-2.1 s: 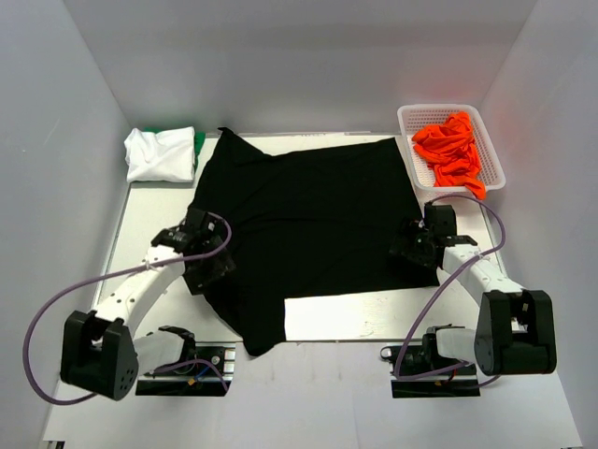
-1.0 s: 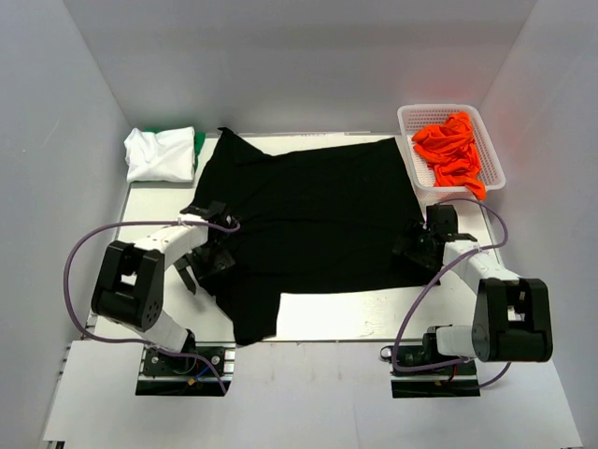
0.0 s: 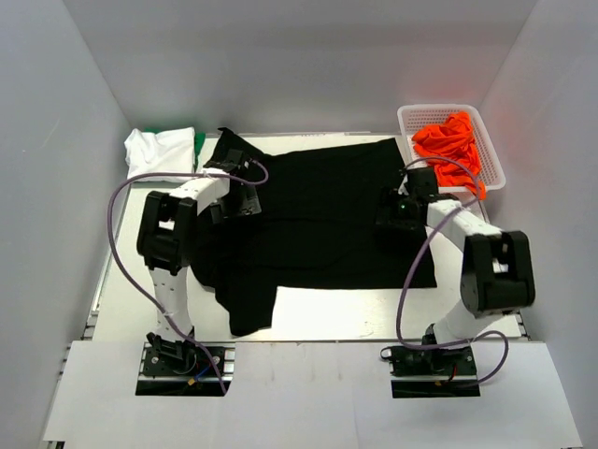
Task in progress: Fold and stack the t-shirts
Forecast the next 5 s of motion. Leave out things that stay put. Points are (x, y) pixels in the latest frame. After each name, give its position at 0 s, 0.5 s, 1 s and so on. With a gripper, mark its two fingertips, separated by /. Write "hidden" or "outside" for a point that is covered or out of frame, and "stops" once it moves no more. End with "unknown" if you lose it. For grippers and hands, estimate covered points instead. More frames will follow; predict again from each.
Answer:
black t-shirt: (300, 224) (298, 210) (298, 210) (298, 209) (298, 209) (298, 209) (299, 209) (301, 210) stops
robot's left gripper: (227, 226)/(253, 220) (234, 186)/(259, 183) (226, 187)/(253, 182) (191, 269)/(218, 249) (184, 282)/(210, 257) (175, 282)/(201, 257) (182, 288)/(209, 266) (199, 297)/(227, 278) (212, 295)/(239, 278) (247, 285)/(273, 273) (257, 297)/(285, 288)
robot's right gripper: (375, 223)/(401, 227) (371, 201)/(396, 204) (355, 191)/(380, 188) (284, 266)/(304, 253) (252, 299)/(269, 292) (258, 290)/(258, 290) (262, 279)/(262, 279) (295, 277)/(295, 277) (301, 274)/(323, 272) (338, 250)/(366, 253) (363, 251)/(390, 259)

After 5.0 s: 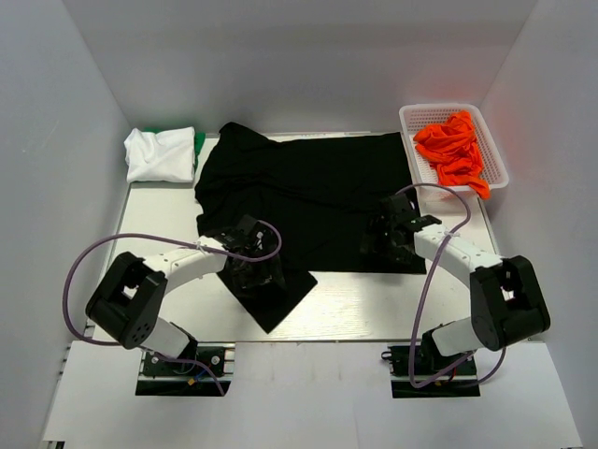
black t-shirt: (304, 212) (301, 214) (301, 214) (301, 214) (301, 214) (301, 214) (301, 219) (299, 229) (304, 230) (307, 227) (310, 213)
robot's left gripper: (257, 297)/(285, 288) (223, 306)/(254, 297) (228, 336)/(259, 328) (248, 340)/(259, 338) (250, 333)/(250, 333) (251, 325)/(251, 325) (250, 326)/(250, 326) (237, 352)/(237, 352) (233, 355)/(233, 355) (259, 282)/(259, 282) (238, 216)/(238, 216)
robot's right gripper: (363, 252)/(390, 259) (358, 264)/(384, 270) (372, 251)/(398, 260) (388, 255)/(415, 268) (412, 262)/(436, 279) (408, 260)/(423, 273) (414, 278)/(414, 278) (416, 291)/(416, 291) (435, 294)/(435, 294) (428, 279)/(428, 279) (432, 253)/(432, 253)

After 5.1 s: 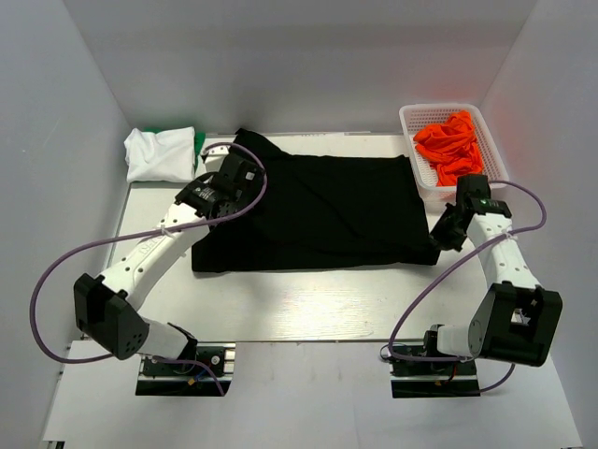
black t-shirt: (310, 210) (310, 206) (310, 206) (310, 206) (310, 206) (310, 206) (312, 211) (306, 239) stops
robot's left gripper: (236, 206)/(236, 206) (236, 188)/(236, 188) (223, 171)/(251, 164) (202, 228)/(230, 214) (196, 266)/(217, 250) (214, 251)/(214, 251) (201, 251)/(201, 251) (183, 307)/(207, 285) (214, 221)/(241, 205) (209, 252)/(234, 235) (219, 271)/(242, 255)
robot's right gripper: (433, 246)/(433, 246) (431, 230)/(432, 231) (416, 205)/(435, 213) (412, 242)/(438, 257) (419, 253)/(433, 264) (426, 254)/(426, 254) (439, 255)/(439, 255) (428, 273)/(453, 291) (397, 224)/(423, 235) (291, 209)/(311, 210) (255, 223)/(269, 225)

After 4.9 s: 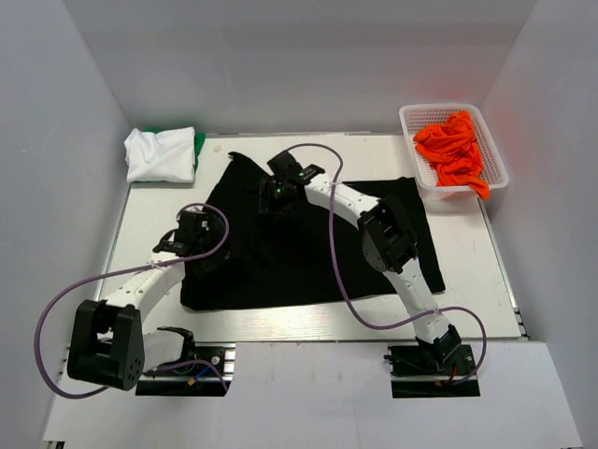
black t-shirt: (306, 239) (306, 239) (306, 239) (306, 239) (306, 239) (306, 239) (306, 239) (306, 239) (306, 240) (301, 251) (300, 252)
robot's left gripper: (218, 267)/(241, 250) (219, 271)/(241, 254) (220, 270)/(242, 253) (216, 273)/(239, 255) (211, 277)/(235, 259) (212, 280)/(235, 261) (211, 278)/(234, 259) (215, 236)/(239, 219) (220, 274)/(243, 256) (211, 292)/(233, 272) (207, 204)/(232, 186)
robot's right gripper: (257, 218)/(273, 221) (263, 228)/(263, 228) (252, 218)/(255, 218) (263, 199)/(287, 192) (221, 234)/(239, 229) (244, 230)/(261, 232) (255, 205)/(270, 204) (295, 184)/(314, 182) (364, 270)/(389, 279) (363, 277)/(387, 289) (361, 195)/(389, 203)

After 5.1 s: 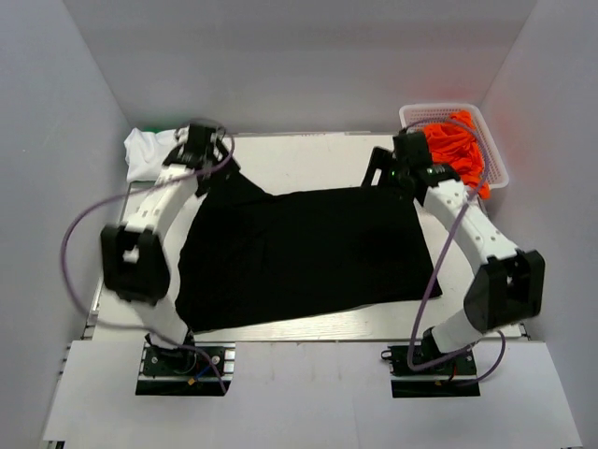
black t-shirt: (300, 252) (300, 252) (300, 252) (300, 252) (300, 252) (300, 252) (300, 254) (300, 255) (303, 264) (305, 272) (306, 273)
robot's left gripper: (209, 190)/(233, 173) (215, 185)/(237, 174) (223, 168)/(225, 167) (225, 170)/(225, 170) (224, 167)/(224, 167) (222, 170)/(222, 170) (212, 186)/(212, 186) (214, 190)/(214, 190) (204, 223)/(204, 223) (206, 280)/(206, 280) (203, 316)/(229, 294)
robot's right gripper: (364, 185)/(391, 194) (368, 159)/(395, 166) (371, 171)/(397, 177) (377, 175)/(402, 180) (382, 178)/(400, 183) (391, 183)/(391, 183) (396, 185)/(396, 185) (395, 185)/(395, 185) (407, 202)/(407, 202) (413, 221)/(413, 221) (401, 241)/(428, 246)

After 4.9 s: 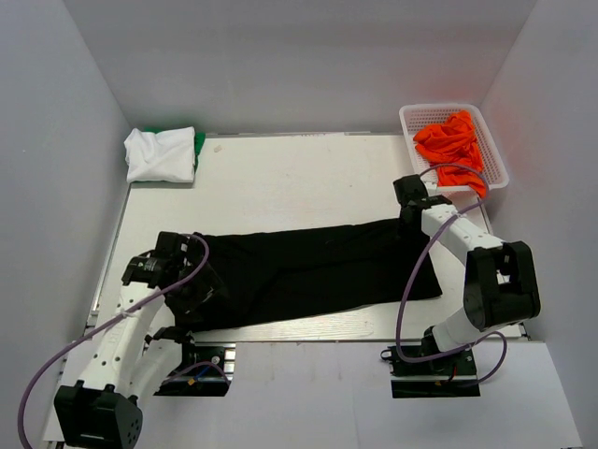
black t-shirt: (306, 273) (306, 273) (304, 267) (296, 243) (281, 238) stops
robot's left gripper: (204, 317)/(229, 295) (213, 281)/(237, 262) (221, 256)/(244, 239) (275, 159)/(292, 146) (304, 155)/(321, 144) (269, 131)/(289, 118) (222, 234)/(247, 220) (221, 312)/(239, 295) (231, 324)/(241, 313) (221, 327)/(241, 306) (224, 327)/(237, 315)
robot's right gripper: (408, 239)/(419, 241) (378, 223)/(407, 228) (351, 241)/(376, 244) (307, 318)/(328, 305) (306, 317)/(327, 303) (312, 310)/(337, 301) (311, 322)/(338, 322) (301, 335)/(328, 337) (298, 334)/(322, 338) (309, 333)/(309, 333) (313, 321)/(313, 321)

